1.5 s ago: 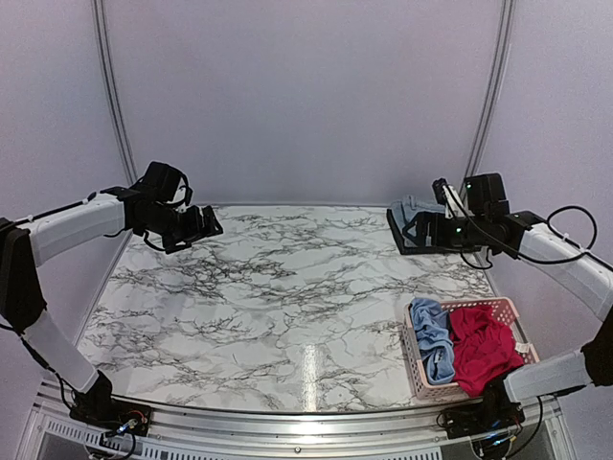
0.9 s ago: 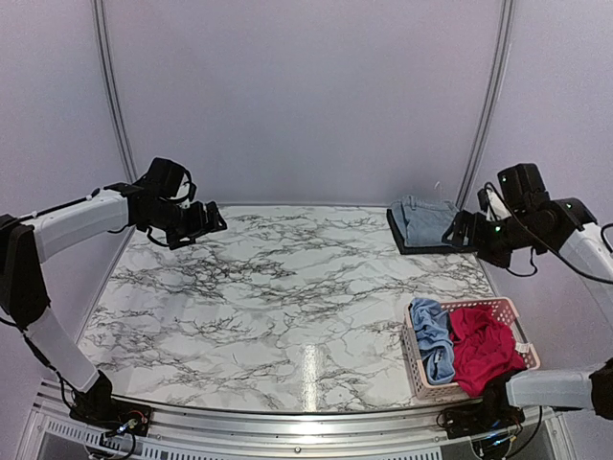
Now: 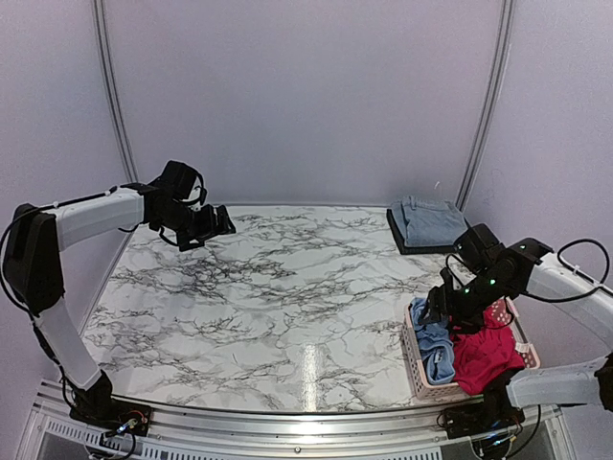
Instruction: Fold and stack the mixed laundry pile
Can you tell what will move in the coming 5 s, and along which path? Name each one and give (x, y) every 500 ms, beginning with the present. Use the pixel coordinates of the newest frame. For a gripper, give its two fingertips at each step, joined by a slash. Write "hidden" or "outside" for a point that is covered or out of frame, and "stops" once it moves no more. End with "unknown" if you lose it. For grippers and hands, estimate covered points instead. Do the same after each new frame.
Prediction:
light blue button-up shirt: (433, 340) (443, 305) (452, 269) (434, 223) (405, 174) (356, 172) (266, 274) (273, 276) (276, 278) (277, 284) (279, 292)
magenta red garment: (484, 349) (480, 335) (477, 322) (477, 322) (478, 328) (479, 332) (479, 332) (481, 332) (490, 332) stops
pink perforated laundry basket: (467, 348) (459, 339) (450, 329) (447, 326) (446, 326) (445, 326) (446, 326) (459, 326) (471, 324) stops
robot's left gripper: (204, 243)/(234, 231) (206, 239)/(235, 226) (209, 230)/(239, 217) (210, 227)/(239, 214) (212, 219)/(241, 206) (203, 213)/(232, 198) (181, 220)/(208, 202) (218, 242)/(247, 235) (224, 266)/(246, 268) (243, 295)/(243, 295) (218, 250)/(249, 258)
robot's right gripper: (419, 321)/(444, 329) (436, 307)/(436, 307) (470, 205)/(470, 205) (476, 165)/(476, 165) (439, 83)/(439, 83) (350, 13)/(350, 13) (301, 264)/(316, 268) (335, 301)/(356, 304) (358, 286)/(379, 289) (330, 247)/(353, 249) (339, 249)/(339, 249)

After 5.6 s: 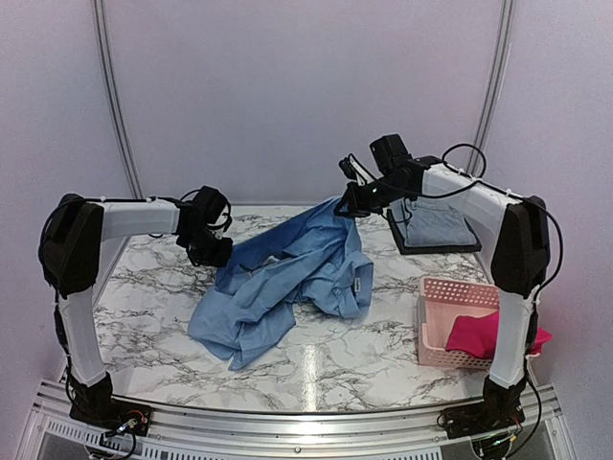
light blue button-up shirt: (283, 281) (284, 210) (300, 211) (308, 256) (314, 277) (315, 278) (315, 278) (315, 277) (315, 278) (309, 274) (286, 180)
robot's left gripper: (222, 263)/(225, 263) (180, 104)/(180, 104) (205, 90)/(205, 90) (224, 210)/(251, 207) (206, 272)/(236, 275) (216, 302)/(236, 308) (190, 248)/(190, 248) (202, 274)/(230, 276) (220, 289)/(243, 294) (218, 280)/(218, 280) (157, 113)/(157, 113)
robot's right gripper: (336, 212)/(336, 212) (321, 124)/(321, 124) (352, 170)/(352, 170) (371, 255)/(371, 255) (392, 264)/(392, 264) (395, 272)/(395, 272) (394, 245)/(394, 245) (395, 253)/(395, 253) (394, 257)/(394, 257) (392, 249)/(392, 249) (396, 127)/(396, 127)

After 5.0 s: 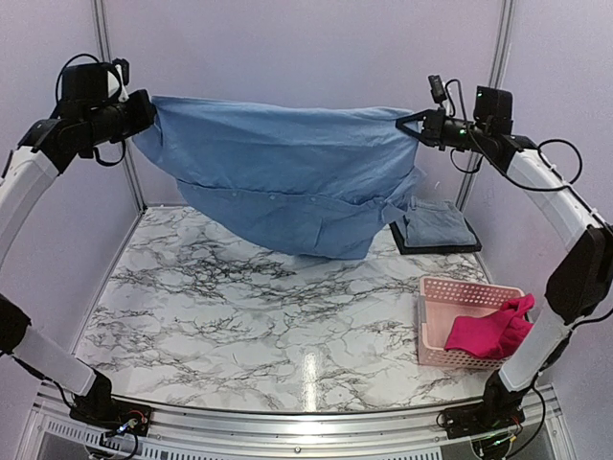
light blue button-up shirt: (284, 171) (259, 151) (266, 212) (269, 222) (272, 232) (270, 245) (265, 260) (262, 268) (262, 270) (264, 277) (270, 280)
robot's left gripper: (154, 110)/(154, 110) (95, 64)/(95, 64) (150, 102)/(150, 102) (150, 61)/(150, 61) (166, 221)/(166, 221) (155, 248)/(155, 248) (120, 242)/(151, 229) (152, 268)/(180, 256) (153, 299)/(182, 287) (152, 302)/(181, 290) (151, 296)/(180, 286)
robot's right gripper: (397, 123)/(397, 123) (415, 49)/(415, 49) (382, 110)/(382, 110) (389, 61)/(389, 61) (357, 219)/(357, 219) (348, 265)/(348, 265) (349, 283)/(368, 287) (333, 282)/(347, 287) (343, 295)/(343, 295) (349, 334)/(349, 334) (375, 318)/(380, 319)

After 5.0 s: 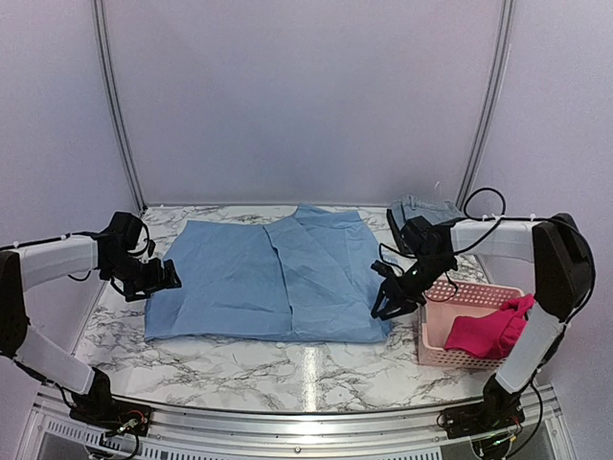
light blue button-up shirt: (270, 280) (270, 280) (270, 280) (270, 280) (270, 280) (271, 280) (271, 281) (272, 279) (275, 269) stops
robot's left gripper: (151, 295)/(181, 285) (166, 289)/(197, 283) (167, 284)/(198, 278) (170, 269)/(201, 263) (170, 279)/(196, 272) (150, 326)/(170, 303) (153, 346)/(167, 329) (157, 321)/(157, 321) (149, 307)/(149, 307) (164, 263)/(164, 263) (170, 266)/(170, 266)
robot's right gripper: (372, 314)/(381, 317) (335, 254)/(348, 258) (320, 257)/(332, 260) (306, 269)/(306, 269) (328, 281)/(328, 281) (334, 255)/(334, 255) (339, 274)/(339, 274) (342, 261)/(342, 261) (358, 266)/(358, 266) (356, 216)/(356, 216) (347, 183)/(347, 183)

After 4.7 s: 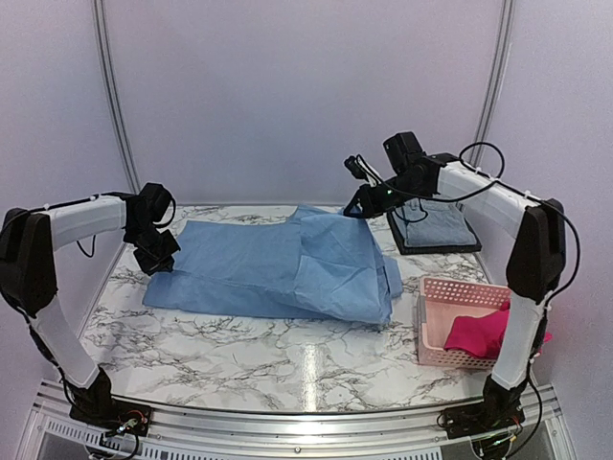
light blue button-up shirt: (276, 267) (276, 264) (274, 265) (274, 265) (267, 281) (263, 290) stops
robot's left gripper: (170, 269)/(170, 269) (172, 265)/(175, 263) (157, 247)/(187, 232) (176, 287)/(199, 276) (163, 309)/(185, 296) (152, 273)/(177, 258) (146, 271)/(175, 254) (144, 264)/(173, 247) stops
robot's right gripper: (346, 212)/(346, 212) (337, 195)/(338, 194) (351, 203)/(377, 200) (324, 290)/(343, 291) (336, 336)/(354, 336) (341, 227)/(357, 235) (337, 217)/(355, 229) (330, 221)/(330, 221) (293, 303)/(296, 300) (323, 269)/(337, 266) (302, 269)/(314, 272)

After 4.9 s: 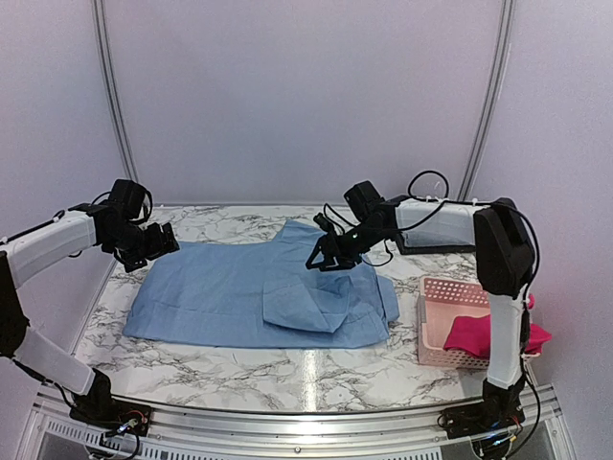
light blue button-up shirt: (262, 290) (262, 290) (262, 290) (262, 288) (262, 288) (262, 290) (262, 290) (262, 289) (265, 283) (269, 273) (269, 272)
robot's left gripper: (147, 262)/(178, 247) (147, 262)/(178, 247) (147, 262)/(178, 248) (173, 239)/(201, 229) (211, 230)/(229, 249) (235, 254)/(240, 268) (244, 267)/(244, 267) (247, 262)/(247, 262) (233, 235)/(246, 261) (184, 193)/(217, 204) (155, 203)/(193, 206)
robot's right gripper: (307, 267)/(320, 269) (293, 288)/(302, 291) (284, 247)/(284, 247) (282, 215)/(282, 215) (267, 241)/(267, 241) (269, 247)/(269, 247) (275, 266)/(276, 259) (266, 260)/(267, 249) (266, 245)/(266, 245) (314, 139)/(314, 139) (306, 153)/(306, 153)

